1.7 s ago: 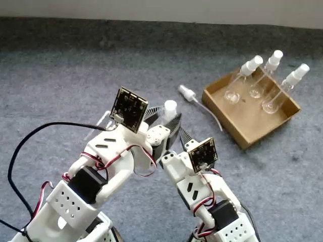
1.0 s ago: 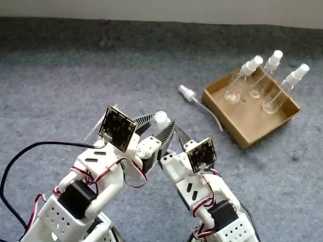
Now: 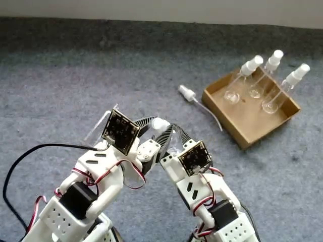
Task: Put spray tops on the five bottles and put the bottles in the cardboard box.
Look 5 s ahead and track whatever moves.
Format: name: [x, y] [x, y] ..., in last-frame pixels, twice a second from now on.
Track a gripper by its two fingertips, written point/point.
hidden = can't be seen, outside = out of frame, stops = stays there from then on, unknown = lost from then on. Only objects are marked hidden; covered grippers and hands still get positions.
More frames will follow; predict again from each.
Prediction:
clear bottle with white spray top: [168, 137] [169, 136] [170, 134] [171, 133] [178, 130] [197, 125] [225, 116] [231, 108] [237, 100] [237, 94] [228, 92]
left gripper: [157, 117]/[173, 125] [155, 122]/[172, 132] [153, 128]/[172, 140] [150, 133]/[172, 148] [110, 138]/[131, 145] [83, 137]/[92, 137] [86, 141]/[94, 142] [90, 142]/[98, 143] [94, 143]/[102, 144] [103, 144]/[111, 146] [119, 146]/[127, 150]
right gripper: [155, 135]/[173, 124] [156, 134]/[174, 123] [156, 134]/[175, 123] [157, 133]/[176, 122] [164, 129]/[183, 120] [182, 123]/[204, 116] [209, 112]/[235, 110] [216, 104]/[241, 102] [223, 97]/[247, 95] [223, 91]/[247, 90] [212, 89]/[239, 87]

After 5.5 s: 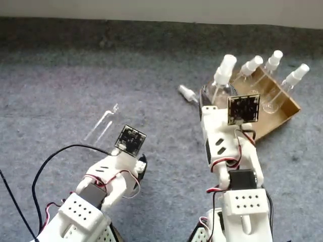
clear bottle with white spray top: [219, 90] [196, 100] [182, 110] [182, 108] [182, 108] [175, 113] [175, 114] [204, 108] [233, 103] [245, 100] [245, 98]
left gripper: [134, 148]/[144, 153] [159, 148]/[168, 152] [174, 152]/[181, 161] [170, 142]/[178, 152] [168, 138]/[176, 147] [168, 142]/[176, 151] [165, 145]/[173, 153] [161, 141]/[168, 146] [157, 137]/[162, 139] [155, 135]/[160, 137] [155, 135]/[160, 137]
right gripper: [202, 87]/[230, 84] [179, 97]/[205, 90] [165, 104]/[193, 96] [166, 103]/[194, 97] [167, 105]/[194, 99] [159, 111]/[187, 103] [160, 111]/[188, 105] [191, 102]/[217, 101] [221, 93]/[246, 97] [233, 90]/[257, 95] [231, 90]/[255, 94]

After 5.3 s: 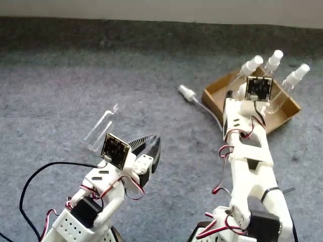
clear bottle with white spray top: [245, 97] [245, 99] [244, 100] [244, 101] [244, 106] [243, 109] [245, 110] [247, 112] stops
left gripper: [155, 135]/[160, 137] [155, 135]/[160, 137] [155, 135]/[160, 137] [155, 135]/[160, 137] [155, 135]/[160, 137] [155, 135]/[160, 137] [155, 135]/[160, 137] [154, 135]/[159, 137] [138, 130]/[144, 131] [95, 118]/[106, 118] [77, 130]/[89, 131]
right gripper: [230, 91]/[253, 94] [229, 94]/[253, 97] [229, 96]/[252, 99] [229, 97]/[252, 100] [229, 101]/[251, 104] [229, 107]/[252, 109] [228, 112]/[254, 113] [229, 119]/[255, 121] [230, 125]/[254, 126] [222, 129]/[237, 129] [195, 129]/[202, 127]

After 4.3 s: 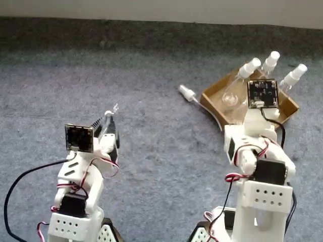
clear empty bottle: [101, 129] [101, 129] [101, 129] [101, 129] [101, 129] [101, 129] [101, 129] [105, 125] [128, 125] [154, 127] [176, 136]
left gripper: [102, 117]/[112, 116] [86, 119]/[98, 120] [63, 146]/[76, 148] [59, 154]/[72, 155] [56, 161]/[69, 162] [53, 167]/[66, 167] stops
right gripper: [231, 128]/[250, 128] [208, 131]/[217, 130] [174, 127]/[180, 124] [147, 123]/[157, 125] [120, 120]/[134, 125] [98, 120]/[114, 128] [98, 122]/[112, 131] [102, 118]/[116, 127] [121, 121]/[137, 124] [143, 126]/[161, 121] [169, 140]/[186, 132]

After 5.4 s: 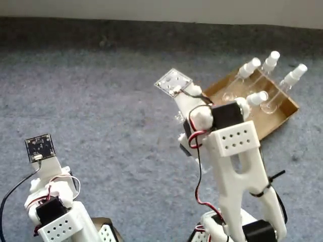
clear empty bottle: [194, 143] [196, 160] [197, 157] [198, 154] [199, 151] [199, 151] [198, 153] [199, 154] [205, 153] [221, 141] [232, 112]
left gripper: [55, 168]/[68, 168] [55, 168]/[68, 168] [55, 168]/[68, 168] [55, 168]/[68, 168] [55, 168]/[68, 168] [56, 168]/[68, 168] [56, 168]/[68, 168] [57, 168]/[70, 168] [62, 167]/[74, 167] [69, 160]/[82, 162] [72, 156]/[84, 159]
right gripper: [189, 151]/[205, 141] [191, 170]/[206, 160] [192, 167]/[207, 157] [192, 164]/[208, 155] [193, 161]/[208, 152] [193, 160]/[208, 151] [191, 162]/[206, 153] [191, 162]/[206, 153] [195, 157]/[211, 148] [210, 140]/[229, 133] [218, 116]/[247, 110]

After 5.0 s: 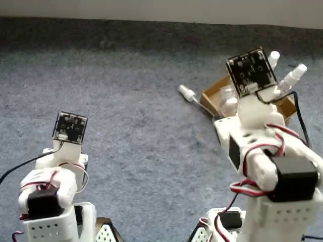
clear empty bottle: [232, 112] [221, 129] [225, 147] [222, 146] [219, 144] [218, 144] [218, 144] [218, 144] [214, 142] [201, 137] [188, 133]
white spray top with tube: [197, 102] [197, 102] [197, 102] [197, 102] [197, 102] [197, 102] [195, 102] [188, 105] [177, 100] [165, 91] [151, 98]
left gripper: [72, 156]/[84, 159] [107, 141]/[121, 145] [145, 116]/[160, 124] [160, 108]/[175, 108] [176, 99]/[191, 93] [180, 98]/[193, 90] [182, 97]/[191, 91] [179, 95]/[186, 92] [171, 85]/[179, 83] [162, 69]/[173, 69] [149, 68]/[163, 69]
right gripper: [218, 116]/[247, 110] [209, 131]/[234, 126] [213, 140]/[235, 138] [210, 141]/[232, 138] [206, 142]/[229, 139] [205, 143]/[228, 139] [205, 143]/[228, 139] [205, 143]/[228, 139] [201, 140]/[223, 135] [187, 133]/[209, 126] [171, 127]/[194, 117]

